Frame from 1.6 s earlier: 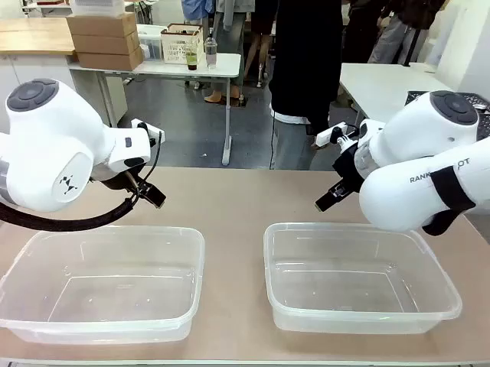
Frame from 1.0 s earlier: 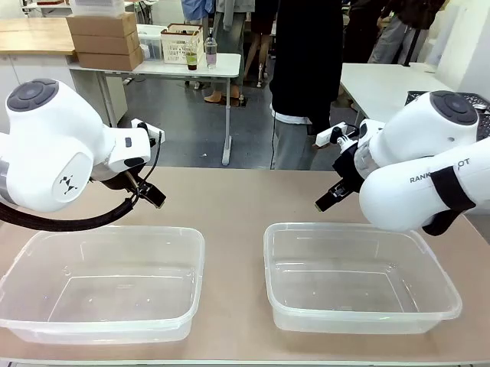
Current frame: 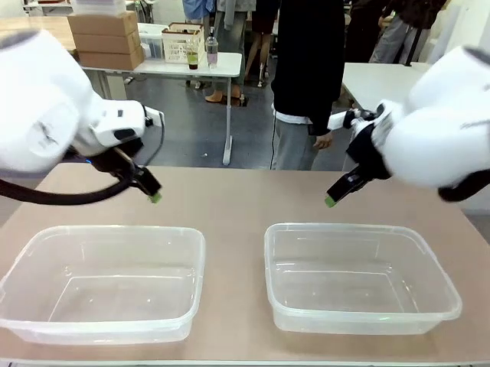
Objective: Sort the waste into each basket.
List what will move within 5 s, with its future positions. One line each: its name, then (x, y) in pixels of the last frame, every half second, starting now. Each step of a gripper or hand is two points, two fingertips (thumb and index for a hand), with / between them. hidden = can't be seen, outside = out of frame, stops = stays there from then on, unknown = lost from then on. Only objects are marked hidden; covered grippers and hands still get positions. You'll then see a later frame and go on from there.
dark gray perforated basket: hidden hidden (445, 120) (436, 146) (426, 179) (422, 193) stops
crushed black can: hidden hidden hidden hidden (440, 206) (441, 206) (443, 206) hidden (410, 174) (412, 182) (413, 187)
crushed red can: hidden hidden hidden hidden (400, 177) hidden hidden hidden hidden hidden (436, 184)
hand on the left: (332, 141)/(322, 148) (291, 139)/(283, 145) (250, 137)/(244, 141) (249, 144)/(245, 149) (258, 155)/(255, 161) outside outside outside (394, 176)/(385, 177) (414, 172)/(407, 182) (421, 172)/(418, 188)
hand on the right: outside outside (417, 97)/(427, 93) (424, 121)/(437, 117) (433, 151)/(449, 147) (434, 175)/(451, 175) (429, 195)/(448, 202) (400, 186)/(413, 187) (431, 181)/(446, 186) (426, 174)/(437, 179) (423, 170)/(433, 174)
robot's left gripper: (153, 199)/(127, 183) (78, 181)/(53, 162) (64, 156)/(47, 150) outside outside outside outside outside outside (4, 248)/outside (16, 250)/outside
robot's right gripper: (356, 188)/(330, 201) (468, 141)/(437, 152) (467, 144)/(457, 128) outside outside outside (295, 231)/(262, 216) (274, 243)/(238, 236) (229, 244)/(179, 241) (222, 250)/(172, 258) (219, 251)/(169, 260)

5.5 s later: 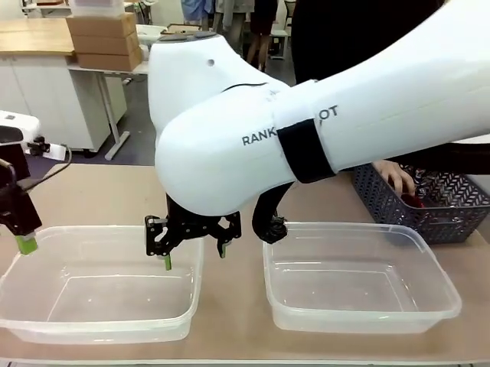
clear plastic bin: (102, 283) (102, 283) (101, 283) (98, 282) (100, 274) (110, 247) (115, 239) (167, 230) (226, 220) (243, 220) (243, 223)
crushed red can: (413, 201) hidden hidden (401, 187) (398, 187) hidden hidden hidden (401, 186) (402, 190) (400, 185)
hand on the left: (410, 177)/(413, 194) (412, 178)/(414, 195) (410, 180)/(410, 197) outside outside (394, 163)/(384, 173) (407, 156)/(407, 172) (413, 167)/(419, 183) (407, 166)/(411, 185) (397, 162)/(394, 175) (394, 167)/(385, 177)
hand on the right: outside outside (421, 182)/(439, 179) outside outside (400, 173)/(419, 190) (399, 151)/(408, 163) (390, 140)/(400, 157) (399, 151)/(410, 172) (401, 173)/(417, 195) (403, 176)/(420, 196)
robot's left gripper: (28, 252)/outside (52, 270)/(19, 261) (35, 266)/(21, 264) (25, 266)/(22, 265) (33, 264)/(30, 264) (33, 241)/(30, 241) (33, 228)/(30, 229) (71, 221)/(67, 221) (157, 187)/(154, 188) (167, 205)/(164, 206) (161, 207)/(158, 208)
robot's right gripper: (221, 257)/(171, 266) (222, 272)/(174, 281) (208, 288)/(195, 290) (202, 286)/(197, 287) (199, 284)/(196, 284) (221, 242)/(218, 242) (231, 228)/(228, 229) (260, 234)/(257, 234) (329, 231)/(326, 230) (340, 223)/(337, 223) (333, 226)/(330, 225)

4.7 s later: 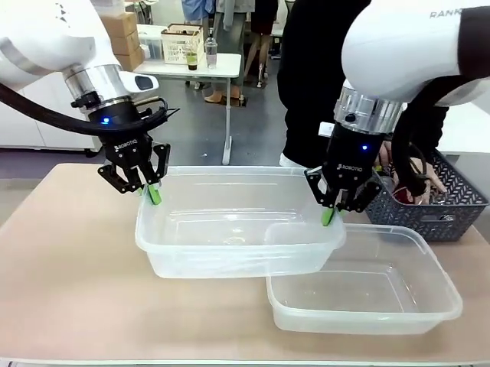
crushed red can: (403, 193) (398, 180) (322, 137) (247, 163) (243, 183) (240, 204) (237, 224) stops
crushed black can: hidden (406, 194) (403, 193) (400, 191) hidden hidden hidden (256, 182) (254, 207) (253, 224) (253, 224)
crushed red can: hidden hidden hidden hidden hidden hidden hidden hidden hidden (337, 112) (297, 119)
clear plastic bottle with pink label: hidden (412, 197) (412, 197) (412, 197) (407, 194) (403, 191) (398, 187) (403, 191) stops
hand on the left: (390, 161)/(384, 170) (397, 172)/(386, 182) (324, 123)/(316, 138) (260, 149)/(255, 162) (287, 137)/(281, 152) (313, 125)/(308, 142) (339, 112)/(334, 131) (279, 153)/(266, 172) (266, 149)/(255, 160) (309, 115)/(302, 131) (293, 102)/(287, 128)
hand on the right: (398, 181)/(417, 202) (406, 172)/(423, 193) (399, 162)/(407, 184) (387, 164)/(393, 182) outside outside outside (382, 172)/(388, 182) (381, 171)/(387, 180) outside outside

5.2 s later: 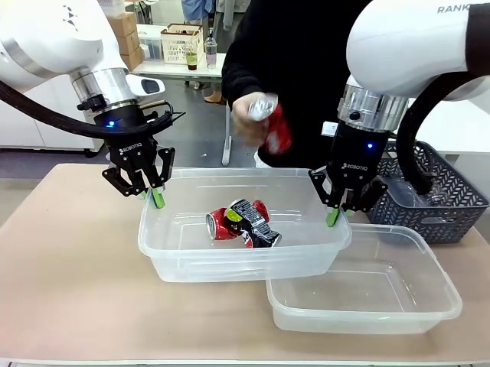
clear plastic bin: (244, 224) (244, 224) (244, 224) (244, 224) (235, 177) (237, 173) stops
crushed red can: (237, 221) (232, 221) (232, 221) (232, 221) (227, 179) (227, 174) (228, 174) stops
crushed black can: (253, 224) (248, 227) (248, 228) (248, 228) (240, 199) stops
crushed red can: (271, 124) (295, 235) (287, 237) (289, 237) (277, 194) (282, 188) (283, 188) (284, 188) stops
hand on the left: (266, 102)/(262, 131) (262, 125)/(258, 138) (253, 138)/(252, 150) (235, 149)/(227, 163) (198, 125)/(207, 157) (188, 126)/(205, 157) (189, 126)/(207, 157) (190, 126)/(208, 157) stops
hand on the right: outside outside outside (317, 150)/(322, 158) (300, 134)/(289, 166) (297, 133)/(276, 164) (297, 133)/(277, 164) stops
robot's left gripper: (162, 207)/(159, 209) (162, 207)/(159, 209) (162, 207)/(159, 209) (162, 207)/(158, 209) (169, 158)/(165, 159) (171, 159)/(168, 160) (172, 159)/(168, 160) (178, 154)/(161, 158) (176, 126)/(150, 134) (175, 133)/(139, 140) (176, 135)/(139, 142)
robot's right gripper: (334, 226)/(331, 225) (334, 226)/(331, 225) (334, 226)/(331, 225) (334, 225)/(331, 225) (315, 183)/(313, 183) (309, 180)/(307, 179) (310, 178)/(307, 178) (324, 174)/(297, 170) (350, 146)/(313, 133) (354, 144)/(321, 124) (352, 146)/(319, 126)

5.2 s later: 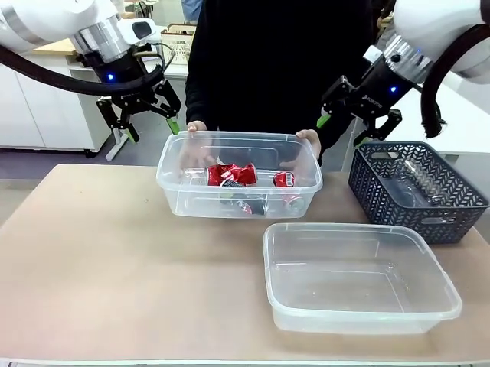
clear plastic bin: (240, 174) (240, 173) (241, 165) (228, 145) (190, 139) (144, 157) (98, 176) (70, 187) stops
crushed red can: (231, 175) (232, 174) (235, 167) (236, 154) (210, 159) (152, 183) (93, 207) (58, 222) stops
crushed black can: (243, 198) (243, 196) (243, 187) (243, 176) hidden hidden hidden (66, 191) stops
crushed red can: (287, 190) (286, 190) (283, 182) (281, 168) hidden hidden hidden (100, 183) stops
hand on the left: (193, 128)/(211, 159) (194, 128)/(211, 159) (194, 127)/(212, 159) outside outside outside outside outside (322, 153)/(314, 167) (405, 179)/(399, 198) (398, 173)/(395, 192)
hand on the right: (297, 135)/(280, 164) (297, 134)/(281, 163) (295, 127)/(281, 156) (279, 114)/(270, 149) (261, 107)/(254, 151) outside outside outside (393, 124)/(392, 137) (401, 156)/(411, 160) (401, 153)/(413, 159)
robot's left gripper: (176, 133)/(140, 141) (179, 134)/(142, 141) (216, 180)/(176, 178) (213, 178)/(173, 177) (228, 221)/(179, 219) (287, 282)/(233, 287) (287, 277)/(234, 283) (282, 273)/(236, 276) (282, 275)/(236, 278) (284, 271)/(239, 275) (274, 274)/(256, 275)
robot's right gripper: (353, 146)/(320, 126) (358, 147)/(324, 127) (422, 176)/(387, 170) (428, 183)/(392, 180) (465, 200)/(432, 207) outside/(464, 227) outside/(450, 235) (445, 255)/(402, 255) (437, 257)/(396, 257) (459, 271)/(414, 273) (450, 281)/(414, 283)

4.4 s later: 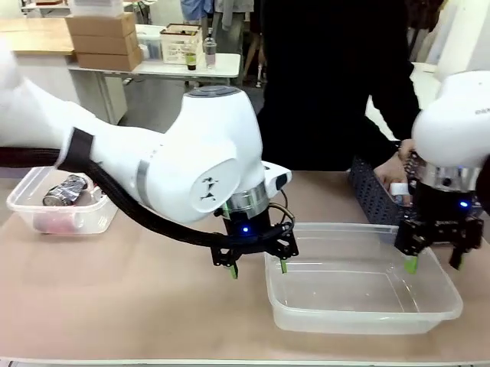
clear plastic bin: (361, 278) (361, 278) (361, 278) (352, 273) (339, 265) (307, 247) (262, 221) (236, 205) stops
clear cylindrical plastic bottle: hidden hidden hidden hidden hidden hidden hidden (421, 183) (418, 155) (362, 166) (293, 186)
clear plastic bottle with pink label: hidden hidden hidden hidden hidden hidden hidden hidden (385, 187) (386, 176) (386, 162)
hand on the left: (406, 180)/(400, 199) (400, 174)/(395, 193) (394, 169)/(391, 187) (394, 164)/(391, 183) (398, 159)/(393, 179) (405, 163)/(403, 182) (414, 173)/(418, 190) (411, 174)/(417, 188) (389, 160)/(391, 172) (346, 158)/(342, 169) (297, 160)/(287, 168)
hand on the right: (401, 157)/(411, 161) (401, 154)/(413, 159) (401, 150)/(414, 158) (400, 148)/(413, 157) (399, 146)/(411, 157) (397, 144)/(410, 160) (396, 142)/(411, 165) (395, 137)/(413, 160) (396, 125)/(417, 140) (388, 129)/(413, 144) (378, 138)/(407, 155)
robot's left gripper: (284, 270)/(239, 274) (280, 274)/(248, 277) (277, 268)/(261, 269) (268, 271)/(266, 271) (257, 272)/(254, 272) (199, 229)/(197, 229) (156, 197)/(154, 197) stops
robot's right gripper: (453, 270)/(409, 271) (456, 280)/(412, 282) (441, 270)/(409, 270) (428, 273)/(418, 273) (418, 273)/(416, 272) (366, 215)/(364, 214) (312, 200)/(310, 199) stops

